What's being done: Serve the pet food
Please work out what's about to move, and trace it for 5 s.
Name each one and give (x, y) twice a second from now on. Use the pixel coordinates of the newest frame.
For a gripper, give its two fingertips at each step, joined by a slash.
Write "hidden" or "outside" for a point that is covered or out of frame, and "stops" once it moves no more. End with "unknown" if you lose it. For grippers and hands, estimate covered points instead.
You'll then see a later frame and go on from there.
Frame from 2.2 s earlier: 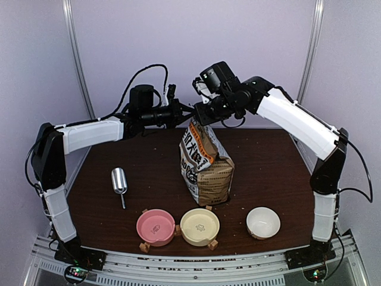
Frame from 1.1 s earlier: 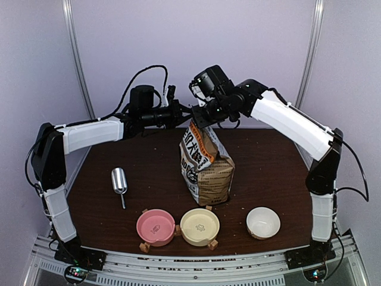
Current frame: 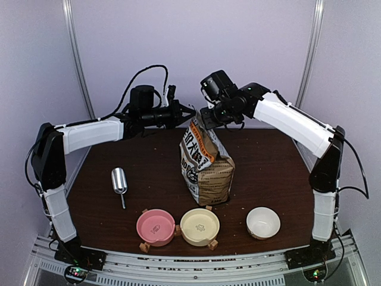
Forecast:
robot's left gripper: (196, 114)/(196, 114) (200, 113)/(200, 113) (202, 121)/(202, 121) (193, 127)/(194, 127) (179, 117)/(188, 114) (174, 121)/(181, 117) (173, 123)/(180, 119) (174, 123)/(180, 119) (174, 122)/(180, 119) (173, 126)/(179, 122) (173, 127)/(179, 123)
robot's right gripper: (210, 120)/(211, 119) (209, 107)/(217, 106) (216, 121)/(225, 119) (203, 127)/(213, 124) (198, 122)/(212, 118) (188, 124)/(198, 121) (188, 125)/(194, 123) (189, 125)/(194, 122) (189, 127)/(194, 124) (186, 124)/(192, 121) (186, 127)/(191, 124)

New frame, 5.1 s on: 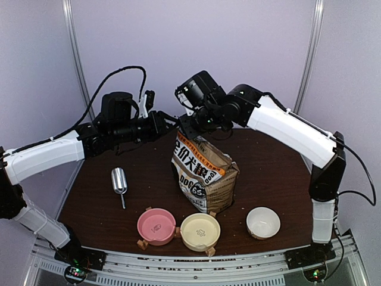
robot's left gripper: (173, 127)/(179, 123) (172, 126)/(179, 122) (172, 126)/(179, 122) (173, 125)/(179, 121) (174, 127)/(180, 123) (176, 130)/(183, 125) (178, 129)/(184, 125) (181, 129)/(186, 126) (186, 128)/(188, 126) (188, 125)/(189, 125) (189, 125)/(189, 125)

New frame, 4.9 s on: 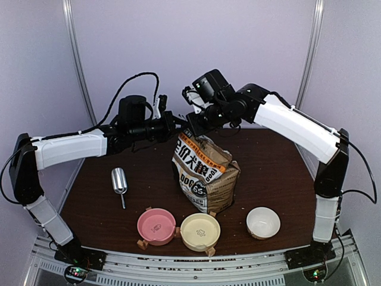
robot's left gripper: (189, 125)/(189, 125) (188, 125)/(189, 125) (189, 127)/(189, 127) (188, 127)/(188, 126) (186, 129)/(186, 129) (184, 130)/(184, 130) (173, 129)/(175, 127) (175, 130)/(188, 123) (182, 137)/(195, 130) (188, 145)/(200, 137) (199, 144)/(203, 142)
robot's right gripper: (190, 128)/(192, 127) (190, 132)/(195, 130) (193, 132)/(194, 132) (196, 130)/(197, 129) (204, 122)/(204, 122) (206, 119)/(206, 119) (206, 118)/(207, 118) (205, 115)/(222, 109) (204, 130)/(217, 124) (211, 135)/(218, 133) (213, 136)/(217, 135)

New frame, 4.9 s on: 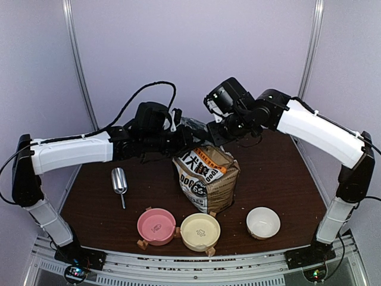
brown dog food bag: (205, 168) (205, 166) (208, 164) (210, 162) stops
metal scoop: (120, 183) (120, 183) (120, 183) (120, 183) (120, 183) (120, 183) (120, 183) (120, 182) (114, 168) (125, 130) (160, 116)
robot's left gripper: (197, 146)/(204, 141) (189, 138)/(189, 138) (191, 130)/(191, 130) (195, 124)/(197, 123) (139, 109)/(157, 106) (96, 164)/(111, 159) (104, 173)/(114, 169) (112, 179)/(116, 177) (108, 168)/(108, 168) (112, 129)/(113, 129) (148, 113)/(148, 113)
robot's right gripper: (211, 137)/(217, 135) (223, 132)/(223, 132) (229, 129)/(229, 129) (236, 132)/(239, 132) (228, 118)/(249, 114) (246, 132)/(267, 131) (247, 141)/(267, 142) (241, 143)/(261, 144) (243, 142)/(263, 143) (229, 131)/(246, 132) (179, 148)/(198, 139)

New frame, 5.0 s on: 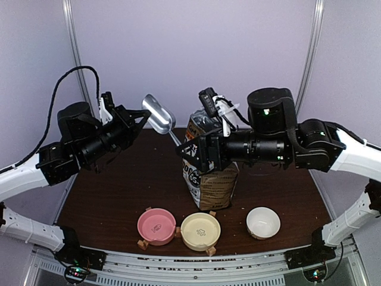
metal scoop: (160, 116) (159, 111) (167, 112) (170, 128) (174, 143) (177, 159) (176, 153) (175, 146) (174, 139) (187, 139) (226, 117)
robot's left gripper: (148, 113)/(148, 113) (147, 109)/(147, 108) (140, 117)/(149, 100) (143, 134)/(154, 132) (153, 146)/(154, 147) (154, 151)/(154, 151) (154, 138)/(154, 138) (151, 137)/(151, 137) (150, 137)/(150, 138) (152, 136)/(158, 136) (175, 114)/(197, 113)
robot's right gripper: (177, 149)/(196, 140) (172, 143)/(175, 142) (184, 141)/(187, 140) (208, 165)/(209, 164) (211, 181)/(212, 179) (210, 180)/(213, 176) (205, 153)/(215, 153) (200, 136)/(207, 140) (196, 137)/(198, 139) (205, 138)/(206, 138) (245, 111)/(247, 111)

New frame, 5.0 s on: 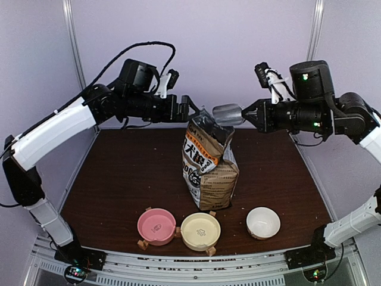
metal scoop: (230, 115) (213, 136) (213, 147) (214, 140) (218, 141) (219, 139) (225, 139) (231, 132) (224, 121) (217, 109) (215, 112)
robot's left gripper: (176, 114)/(199, 113) (187, 127)/(201, 129) (201, 134)/(202, 134) (202, 135)/(202, 135) (202, 135)/(203, 135) (200, 134)/(200, 134) (195, 119)/(211, 122) (188, 114)/(203, 127) (192, 105)/(200, 113) (196, 104)/(201, 109) (198, 104)/(198, 105)
robot's right gripper: (243, 113)/(245, 113) (221, 133)/(224, 132) (228, 149)/(230, 149) (225, 149)/(227, 149) (224, 139)/(225, 140) (231, 139)/(232, 140) (238, 135)/(239, 136) (246, 126)/(247, 127) (240, 106)/(241, 107) (238, 105)/(238, 107) (237, 105)/(237, 107)

